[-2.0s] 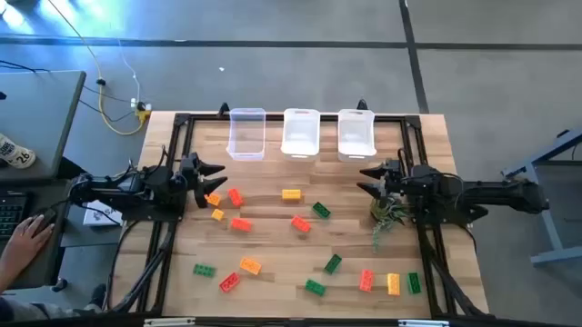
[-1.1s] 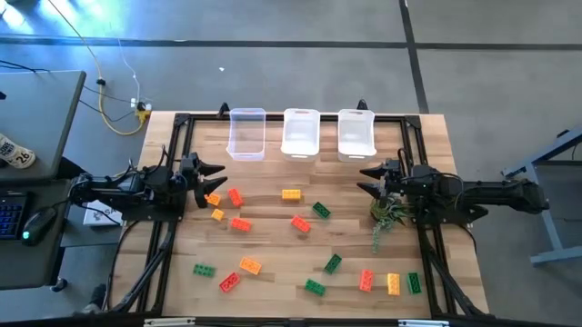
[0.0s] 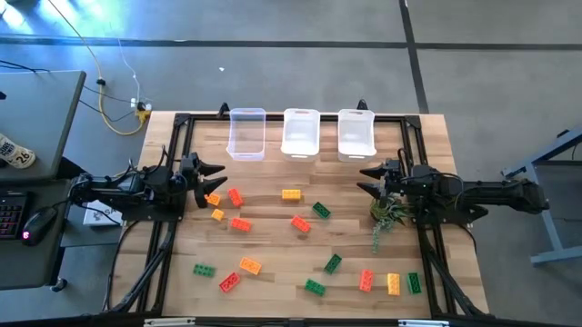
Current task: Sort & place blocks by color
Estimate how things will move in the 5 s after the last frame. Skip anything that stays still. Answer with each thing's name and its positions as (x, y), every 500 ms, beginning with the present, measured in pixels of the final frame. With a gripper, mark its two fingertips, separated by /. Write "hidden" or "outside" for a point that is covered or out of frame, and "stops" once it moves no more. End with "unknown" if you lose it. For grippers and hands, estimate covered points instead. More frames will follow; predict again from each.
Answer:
robot's left gripper: (225, 168)/(228, 178) (225, 168)/(228, 178) (225, 168)/(228, 178) (225, 167)/(228, 177) (225, 166)/(227, 176) (224, 166)/(227, 176) (221, 157)/(225, 171) (228, 165)/(230, 182) (235, 184)/(231, 199) (242, 207)/(235, 221) (244, 217)/(237, 230)

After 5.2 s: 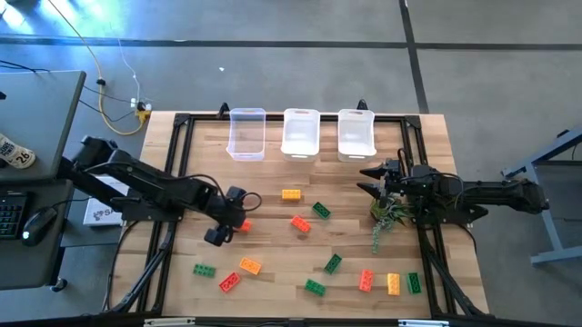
red block: (241, 224) (241, 224) (241, 224) (249, 214) (260, 192) (259, 152) (250, 123) (250, 129) (249, 136) stops
robot's left gripper: (243, 218)/(236, 231) (242, 216)/(236, 229) (240, 220)/(236, 229) (242, 220)/(240, 226) (260, 187)/(260, 194) (251, 147)/(254, 152) (244, 130)/(249, 134) (244, 134)/(250, 138) (244, 134)/(251, 139) (240, 127)/(248, 132) (241, 123)/(249, 128)
robot's right gripper: (357, 184)/(359, 172) (357, 184)/(359, 172) (357, 184)/(359, 172) (357, 184)/(359, 172) (357, 184)/(359, 173) (357, 184)/(359, 172) (357, 184)/(359, 173) (358, 177)/(360, 174) (358, 173)/(360, 172) (362, 165)/(361, 164) (367, 155)/(365, 152)

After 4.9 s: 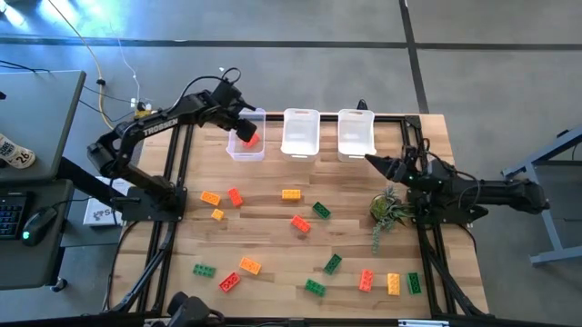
robot's left gripper: (241, 124)/(249, 129) (242, 130)/(250, 135) (240, 149)/(247, 155) (242, 166)/(249, 172) (244, 174)/(251, 181) (244, 174)/(251, 180) (244, 173)/(252, 180) (245, 173)/(252, 179) (243, 167)/(251, 173) (256, 156)/(263, 164) (264, 150)/(270, 159)
robot's right gripper: (367, 157)/(365, 155) (350, 167)/(351, 162) (330, 188)/(334, 181) (329, 209)/(336, 200) (328, 219)/(336, 208) (321, 208)/(329, 196) (319, 205)/(328, 193) (320, 215)/(328, 203) (321, 214)/(327, 204) (322, 206)/(325, 202) (318, 173)/(322, 170)

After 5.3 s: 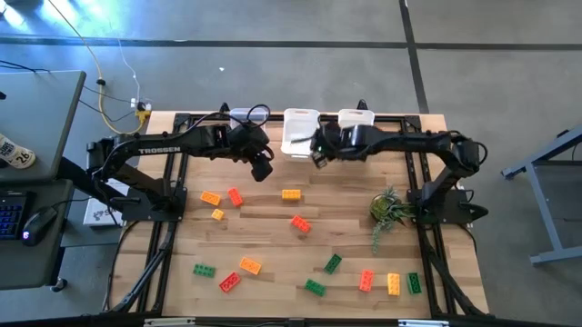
robot's left gripper: (265, 150)/(270, 159) (273, 150)/(278, 159) (274, 151)/(279, 160) (274, 150)/(280, 162) (275, 155)/(281, 167) (276, 157)/(281, 171) (283, 164)/(285, 179) (289, 176)/(289, 190) (289, 186)/(289, 200) (291, 188)/(291, 202) (291, 193)/(291, 199)
robot's right gripper: (330, 146)/(335, 143) (352, 129)/(357, 126) (353, 137)/(357, 134) (351, 144)/(356, 141) (352, 144)/(358, 138) (351, 145)/(359, 138) (350, 142)/(359, 136) (343, 140)/(354, 135) stops

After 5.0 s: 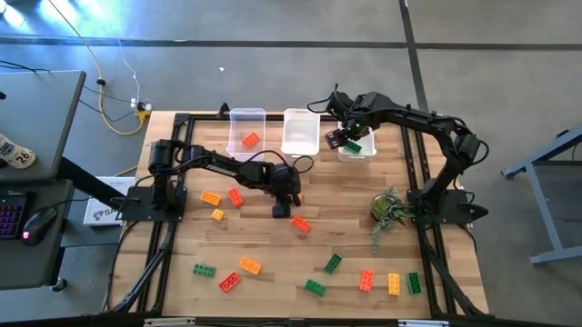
yellow block: (292, 195) (292, 173) (292, 152) (292, 130) (294, 138) (297, 146) stops
robot's left gripper: (291, 193)/(291, 199) (292, 174)/(294, 180) (291, 133)/(296, 137) (290, 131)/(295, 136) (289, 136)/(294, 141) (290, 137)/(296, 145) (278, 139)/(284, 148) (252, 145)/(259, 152) (245, 158)/(252, 166) stops
robot's right gripper: (341, 142)/(351, 138) (340, 144)/(349, 138) (335, 140)/(344, 134) (326, 148)/(336, 143) (315, 170)/(325, 165) (305, 196)/(313, 188) (299, 201)/(307, 191) (297, 219)/(304, 208) (300, 235)/(306, 223) (302, 233)/(308, 222) (302, 227)/(306, 222)

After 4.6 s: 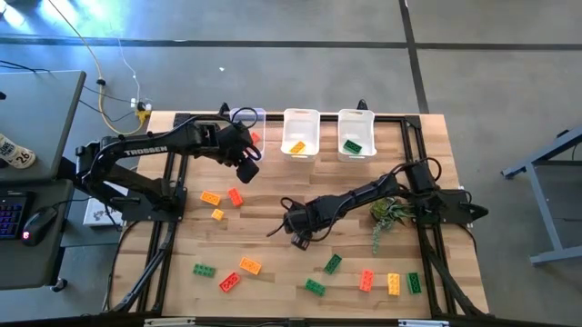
red block: hidden (288, 204) (277, 187) (266, 169) (263, 162) (261, 158) (261, 154) (260, 151) hidden hidden hidden
robot's left gripper: (245, 157)/(252, 165) (246, 159)/(253, 167) (256, 156)/(263, 160) (260, 156)/(266, 159) (260, 153)/(267, 155) (260, 152)/(268, 155) (265, 152)/(269, 154) (264, 146)/(267, 147) (242, 126)/(245, 128) stops
robot's right gripper: (302, 232)/(307, 223) (300, 222)/(304, 217) (281, 198)/(284, 192) (273, 172)/(276, 166) (270, 170)/(273, 164) (269, 161)/(272, 155) (269, 160)/(272, 154) (269, 161)/(276, 149) (275, 161)/(284, 149) (295, 175)/(306, 165) (300, 197)/(309, 186)

